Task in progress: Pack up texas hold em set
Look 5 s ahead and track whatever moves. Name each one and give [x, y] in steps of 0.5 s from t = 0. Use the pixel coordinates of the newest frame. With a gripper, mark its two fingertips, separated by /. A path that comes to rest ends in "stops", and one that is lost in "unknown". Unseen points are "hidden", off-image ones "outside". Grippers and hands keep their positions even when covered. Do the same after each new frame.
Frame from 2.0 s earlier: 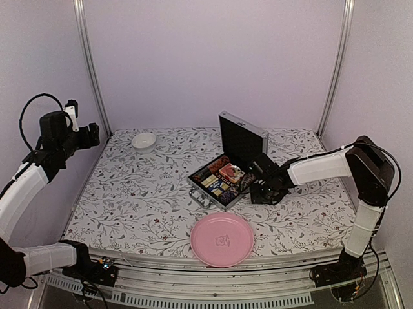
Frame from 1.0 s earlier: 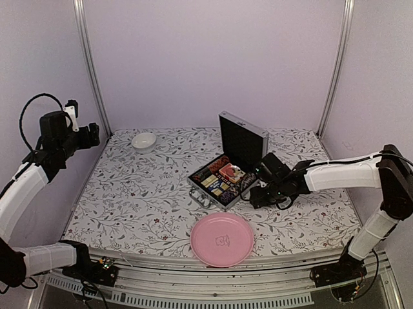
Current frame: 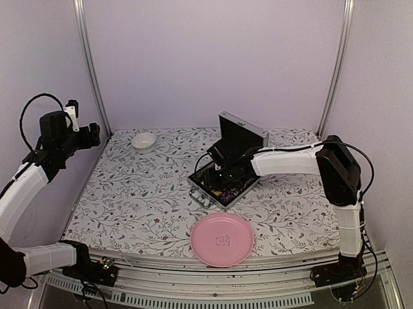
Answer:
silver poker case: [232, 164] [232, 164] [232, 164] [232, 164] [232, 164] [232, 164] [232, 164] [232, 164] [232, 164] [231, 165] [223, 178]
robot's right gripper: [206, 184]/[220, 183] [203, 183]/[217, 184] [202, 182]/[218, 183] [202, 181]/[218, 183] [202, 181]/[219, 181] [205, 179]/[222, 180] [203, 182]/[222, 181] [209, 130]/[233, 127] [273, 124]/[289, 131] [263, 144]/[270, 147] [236, 169]/[244, 171]

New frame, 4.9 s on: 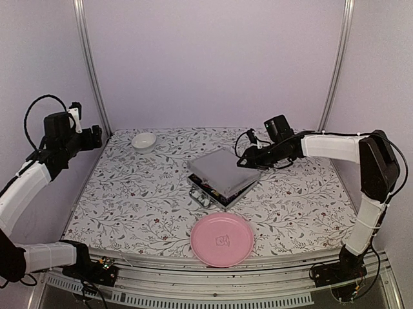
silver poker case: [223, 178] [222, 179] [221, 178] [213, 172] [211, 171] [211, 171] [211, 171] [217, 172] [231, 175] [242, 177] [242, 177]
robot's left gripper: [77, 134]/[101, 131] [78, 134]/[101, 131] [79, 134]/[102, 131] [97, 134]/[120, 134] [152, 146]/[169, 142] [177, 159]/[192, 153] [182, 167]/[198, 163] [187, 172]/[204, 168] [208, 186]/[225, 183] [212, 184]/[228, 184] [229, 176]/[239, 177]
robot's right gripper: [238, 164]/[246, 165] [251, 187]/[263, 191] [240, 179]/[251, 187] [234, 166]/[244, 172] [237, 157]/[251, 161] [243, 163]/[256, 168] [244, 163]/[258, 168] [246, 159]/[260, 164] [251, 170]/[265, 175] [256, 188]/[267, 192] [253, 197]/[261, 199]

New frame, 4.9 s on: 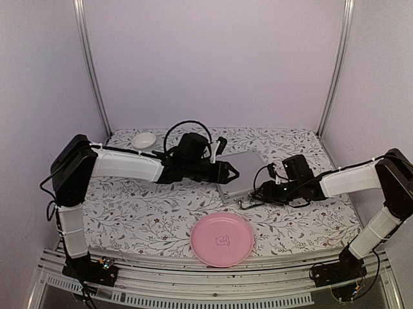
robot's left gripper: [229, 174]/[238, 175] [231, 185]/[239, 186] [230, 186]/[237, 187] [230, 186]/[237, 187] [230, 186]/[237, 187] [230, 186]/[237, 187] [230, 186]/[237, 187] [228, 187]/[235, 189] stops
robot's right gripper: [253, 197]/[261, 199] [252, 199]/[260, 201] [248, 199]/[255, 201] [247, 199]/[254, 202] [247, 195]/[254, 199] [247, 195]/[254, 198] [246, 189]/[252, 193] [248, 184]/[254, 189] [257, 195]/[260, 197] [254, 201]/[255, 201] [253, 202]/[254, 202]

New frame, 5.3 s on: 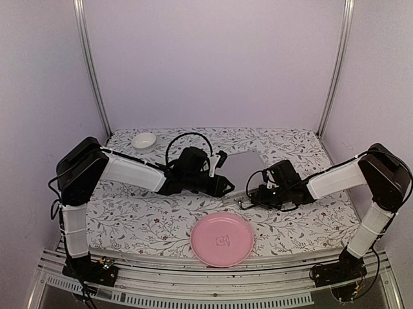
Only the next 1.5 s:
robot's left gripper: [226, 186]/[233, 188] [226, 186]/[233, 188] [212, 167]/[228, 171] [130, 135]/[147, 131]
robot's right gripper: [252, 202]/[253, 202] [252, 201]/[253, 202] [253, 182]/[268, 185] [274, 143]/[292, 147]

